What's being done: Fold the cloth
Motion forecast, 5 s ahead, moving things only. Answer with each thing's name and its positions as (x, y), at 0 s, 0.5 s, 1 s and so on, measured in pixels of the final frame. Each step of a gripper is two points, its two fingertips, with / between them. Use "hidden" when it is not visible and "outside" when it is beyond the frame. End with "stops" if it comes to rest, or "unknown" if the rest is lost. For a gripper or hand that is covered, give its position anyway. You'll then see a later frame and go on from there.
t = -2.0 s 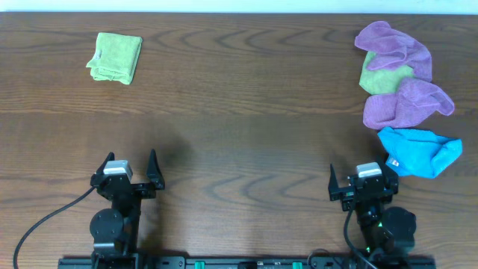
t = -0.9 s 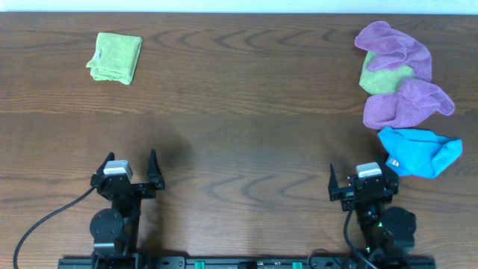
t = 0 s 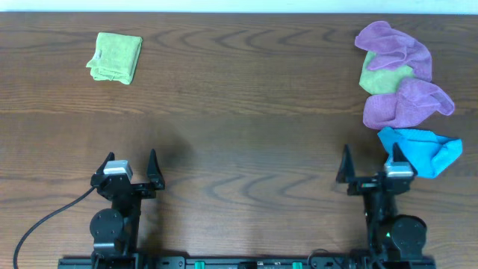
purple cloth: (396, 49) (396, 49) (396, 49) (396, 49) (396, 49) (396, 49) (389, 40) (331, 54) (254, 123) (255, 130) (256, 136)
robot's right gripper: (347, 145)/(392, 143) (376, 89)/(418, 100) (377, 40)/(411, 52) (375, 51)/(402, 65) (383, 55)/(406, 67) (393, 55)/(393, 56) (394, 33)/(394, 33) (346, 20)/(346, 20) (264, 98)/(264, 98) (258, 135)/(258, 135) (261, 135)/(261, 134)

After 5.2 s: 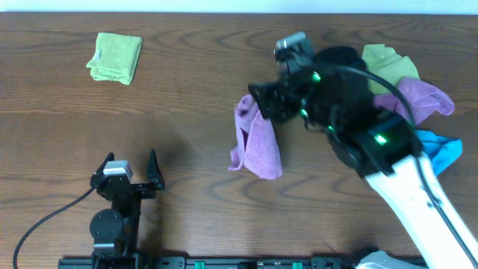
purple cloth: (256, 138) (255, 136) (255, 134) (255, 134) (255, 134) (254, 134) (256, 132) (266, 124) (266, 124) (266, 124) (268, 129)
robot's right gripper: (249, 83)/(285, 69) (262, 119)/(300, 105) (252, 158)/(275, 137) (265, 171)/(280, 152) (260, 168)/(271, 153) (268, 155)/(268, 155) (318, 80)/(329, 79) (298, 110)/(332, 101) (282, 137)/(282, 137) (261, 166)/(261, 166) (268, 173)/(268, 173)

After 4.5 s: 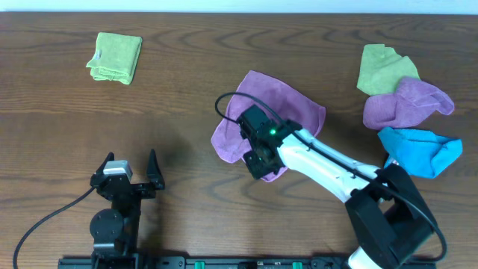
purple cloth: (266, 124) (268, 129) (270, 134) (270, 136) (270, 136) (270, 136) (270, 136) (270, 136) (270, 136) (273, 136) (277, 135)
robot's right gripper: (262, 167)/(262, 167) (268, 174)/(268, 174) (302, 200)/(302, 200) (303, 164)/(303, 164) (299, 148)/(299, 148) (302, 120)/(302, 120) (313, 113)/(313, 113) (328, 111)/(328, 111) (321, 115)/(321, 115) (332, 119)/(332, 119) (338, 123)/(338, 123)

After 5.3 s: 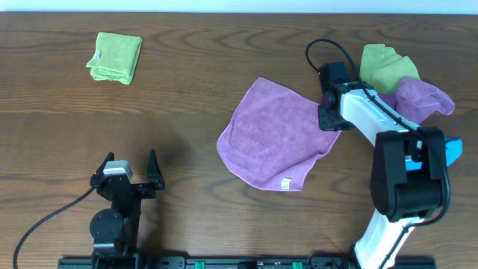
robot's left gripper: (114, 153)/(153, 151) (114, 153)/(153, 150) (131, 148)/(153, 149) (137, 141)/(138, 141) (173, 99)/(174, 100) (236, 61)/(236, 61) (262, 68)/(264, 69) (273, 64)/(275, 65) (274, 77)/(274, 78) (270, 81)/(270, 81) (268, 83)/(268, 83)
robot's right gripper: (340, 124)/(342, 124) (318, 101)/(345, 101) (311, 75)/(336, 75) (315, 70)/(338, 69) (331, 73)/(345, 73) (346, 77)/(346, 77) (346, 82)/(346, 82) (345, 87)/(345, 87) (345, 91)/(345, 91) stops

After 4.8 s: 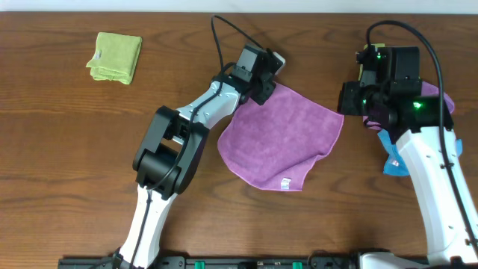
purple cloth: (279, 134) (279, 134) (265, 124) (251, 114) stops
robot's left gripper: (268, 82)/(268, 83) (267, 84)/(267, 84) (257, 83)/(257, 83) (211, 72)/(212, 72) (208, 64)/(208, 65) (169, 76)/(169, 77) (184, 127)/(185, 127) (189, 135)/(197, 134) (188, 127)/(196, 126) (200, 134)/(205, 133) (207, 138)/(210, 136)
robot's right gripper: (345, 94)/(345, 94) (345, 94)/(345, 94) (345, 95)/(345, 95) (345, 96)/(345, 96) (345, 94)/(345, 94) (348, 103)/(348, 103) (335, 122)/(335, 122) (321, 122)/(321, 122) (318, 126)/(318, 126) (318, 130)/(318, 130) (318, 130)/(318, 130)

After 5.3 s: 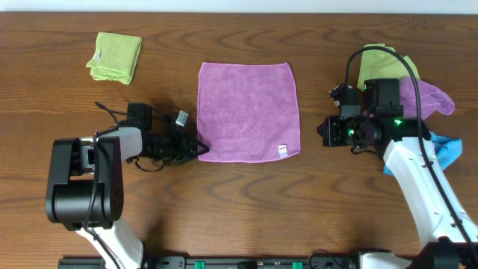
purple cloth: (248, 113) (248, 113) (248, 113) (248, 113) (248, 113) (248, 113) (248, 113) (248, 110) (247, 105) (246, 90) (245, 85)
robot's left gripper: (205, 152)/(209, 150) (204, 155)/(205, 155) (205, 156)/(205, 156) (205, 156)/(205, 155) (205, 155)/(205, 155) (205, 155)/(205, 155) (205, 155)/(205, 155) (202, 129)/(202, 129) (215, 126)/(216, 126) (206, 96)/(206, 96) (200, 74)/(201, 73)
robot's right gripper: (318, 130)/(318, 130) (319, 127)/(319, 127) (310, 140)/(315, 141) (296, 158)/(303, 160) (295, 151)/(303, 155) (292, 150)/(298, 154) (298, 152)/(298, 152) (298, 136)/(298, 136) (287, 131)/(287, 131) (295, 102)/(295, 102) (288, 72)/(288, 72)

